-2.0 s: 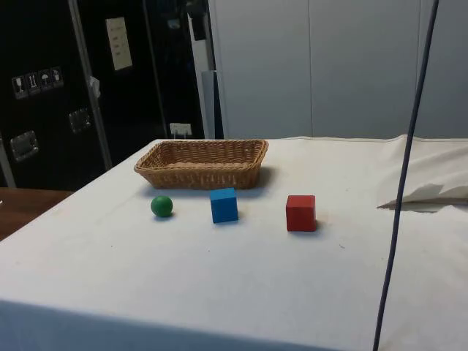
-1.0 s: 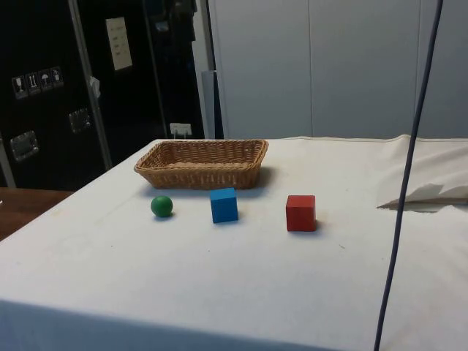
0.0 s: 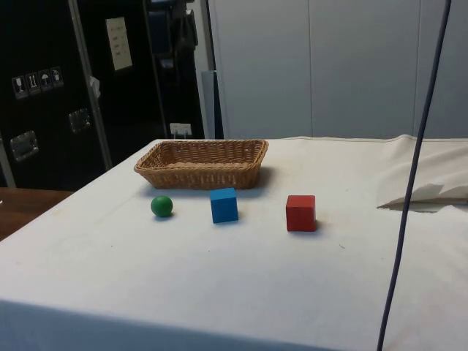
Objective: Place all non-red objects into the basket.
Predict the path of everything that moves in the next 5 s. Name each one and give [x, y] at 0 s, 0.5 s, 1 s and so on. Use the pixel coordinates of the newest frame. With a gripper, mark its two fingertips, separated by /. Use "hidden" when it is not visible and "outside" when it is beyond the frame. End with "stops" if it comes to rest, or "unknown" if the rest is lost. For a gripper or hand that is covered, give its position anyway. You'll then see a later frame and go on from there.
robot gripper: [169, 80]/[186, 71] [176, 106]/[188, 93] [182, 129]/[192, 114] [194, 147]/[200, 130] [204, 168]/[207, 150] [211, 180]/[213, 162] [216, 193]/[218, 174] [220, 206]/[222, 186] [223, 218]/[224, 199] [223, 222]/[224, 203] [221, 215]/[222, 199]

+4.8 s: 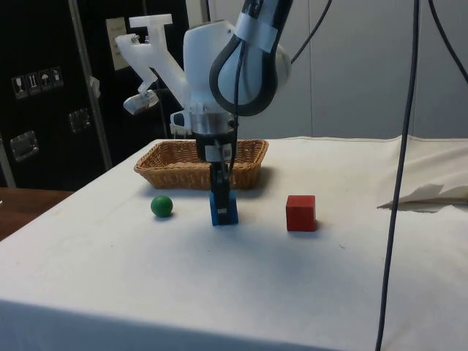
blue cube: [224, 208] [219, 191] [214, 172] [210, 154] [206, 144] [204, 141] [211, 136] [220, 137] [226, 146] [229, 153] [231, 159]
robot gripper: [223, 222]/[224, 205] [218, 204]/[219, 189] [213, 186]/[215, 172] [209, 167]/[211, 154] [204, 156]/[207, 144] [203, 153]/[206, 141] [210, 148]/[213, 138] [218, 148]/[222, 139] [224, 158]/[228, 148] [226, 165]/[231, 153] [225, 167]/[232, 154]

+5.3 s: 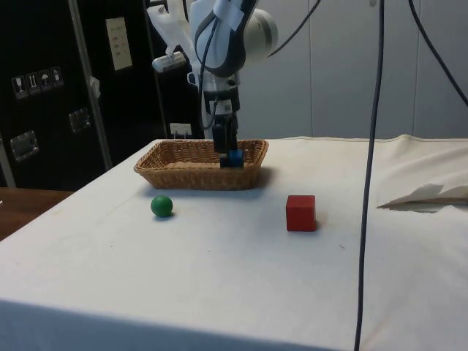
robot gripper: [224, 168]/[233, 155] [219, 151]/[226, 139] [209, 141]/[216, 130] [194, 147]/[204, 134] [177, 156]/[189, 143] [160, 168]/[174, 155] [152, 179]/[166, 165] [149, 190]/[165, 174] [149, 205]/[165, 189] [151, 215]/[167, 197] [153, 218]/[167, 201]

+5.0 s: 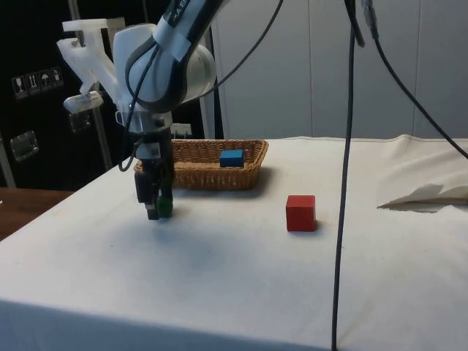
green ball: [162, 206] [158, 202] [153, 187] [149, 166] [153, 154] [163, 148] [173, 146] [180, 147] [183, 152] [186, 157] [189, 164]
robot gripper: [153, 219]/[167, 201] [152, 213]/[162, 201] [149, 197]/[156, 187] [145, 177]/[153, 167] [149, 164]/[157, 155] [159, 157]/[166, 149] [169, 154]/[176, 146] [177, 155]/[183, 147] [180, 159]/[186, 152] [183, 163]/[189, 156] [183, 167]/[192, 157]

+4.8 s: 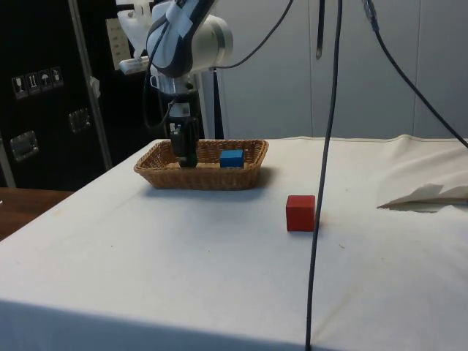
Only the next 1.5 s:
green ball: [188, 159] [192, 170] stops
robot gripper: [184, 166]/[191, 159] [182, 167]/[194, 154] [175, 151]/[188, 139] [167, 132]/[181, 121]

